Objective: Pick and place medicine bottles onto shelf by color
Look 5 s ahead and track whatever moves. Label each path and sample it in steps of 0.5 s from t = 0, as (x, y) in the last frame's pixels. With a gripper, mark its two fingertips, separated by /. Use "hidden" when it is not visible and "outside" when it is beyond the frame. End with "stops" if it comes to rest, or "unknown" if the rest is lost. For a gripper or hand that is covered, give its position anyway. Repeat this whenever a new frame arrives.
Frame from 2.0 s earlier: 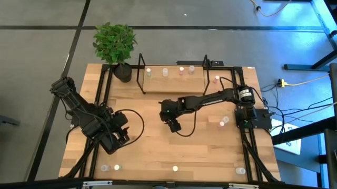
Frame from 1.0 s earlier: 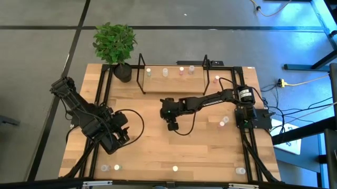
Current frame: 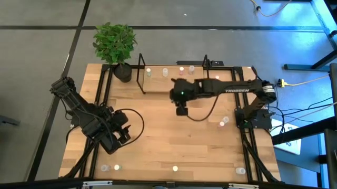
robot's left gripper: (126, 118)/(131, 125) (125, 116)/(130, 123) (127, 113)/(132, 120) (127, 113)/(132, 120) (127, 114)/(132, 121) (127, 114)/(132, 121) (127, 115)/(133, 121) (128, 115)/(133, 122) (131, 111)/(137, 117) stops
robot's right gripper: (172, 102)/(172, 96) (178, 90)/(180, 85) (187, 81)/(191, 78) (187, 79)/(191, 76) (188, 81)/(191, 78) (188, 84)/(189, 79) (190, 84)/(191, 80) stops

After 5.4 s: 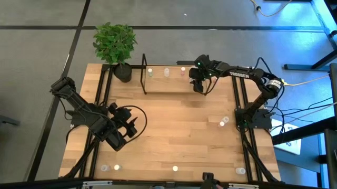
robot's left gripper: (132, 111)/(137, 117) (132, 111)/(137, 118) (132, 111)/(137, 118) (132, 111)/(137, 118) (132, 111)/(137, 118) (132, 111)/(137, 118) (132, 111)/(137, 118) (131, 112)/(136, 119) (128, 128)/(131, 136) (117, 147)/(118, 156) (108, 156)/(108, 166)
robot's right gripper: (191, 83)/(191, 79) (193, 81)/(194, 77) (193, 81)/(193, 77) (193, 82)/(194, 76) (194, 81)/(195, 74) (193, 78)/(195, 71) (188, 88)/(188, 80) (186, 117)/(184, 107) (180, 136)/(177, 127) (172, 141)/(169, 132) (168, 142)/(165, 132)

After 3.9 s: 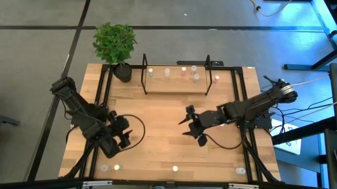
robot's left gripper: (128, 123)/(132, 131) (119, 145)/(120, 154) (110, 155)/(109, 165) (106, 160)/(105, 170) (106, 161)/(105, 171) (106, 161)/(105, 170) (105, 163)/(104, 172) (106, 162)/(105, 171) (107, 161)/(107, 169) (107, 161)/(107, 168) (111, 161)/(111, 166)
robot's right gripper: (182, 134)/(178, 124) (174, 140)/(171, 131) (168, 142)/(165, 132) (167, 138)/(165, 128) stops

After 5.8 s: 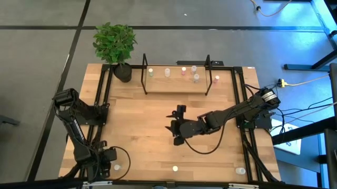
robot's left gripper: (110, 158)/(111, 163) (108, 154)/(109, 158) (111, 137)/(112, 141) (132, 126)/(132, 131) (148, 118)/(147, 123) (154, 114)/(154, 118) (153, 116)/(153, 120) (154, 117)/(154, 121) (154, 116)/(154, 122) (155, 115)/(155, 123) (151, 109)/(152, 118)
robot's right gripper: (166, 127)/(166, 117) (164, 120)/(166, 111) (165, 119)/(167, 110) (165, 111)/(169, 103) (169, 118)/(170, 109) (171, 129)/(170, 120) stops

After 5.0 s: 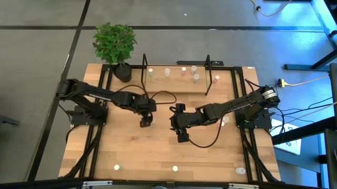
robot's left gripper: (151, 109)/(152, 118) (142, 112)/(143, 122) (130, 116)/(133, 126) (127, 123)/(128, 133) stops
robot's right gripper: (170, 129)/(170, 120) (170, 129)/(169, 120) (169, 129)/(169, 120) (169, 129)/(168, 119) (163, 128)/(163, 118) (155, 124)/(155, 114) (152, 126)/(151, 118) (152, 123)/(152, 115) stops

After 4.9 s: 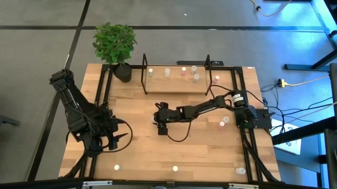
translucent white medicine bottle: (154, 120) (154, 120) (154, 119) (157, 116) (172, 106) (186, 97) (193, 93) hidden hidden hidden hidden
robot's left gripper: (126, 123)/(128, 133) (126, 123)/(128, 133) (127, 122)/(128, 133) (127, 122)/(129, 132) (127, 121)/(129, 131) (128, 117)/(131, 127) (130, 113)/(134, 123) stops
robot's right gripper: (153, 123)/(154, 115) (152, 122)/(153, 116) (152, 122)/(153, 117) (153, 120)/(154, 114) (166, 109)/(167, 103) (185, 95)/(188, 91) (191, 86)/(195, 84) (190, 88)/(195, 86) (192, 88)/(196, 86) stops

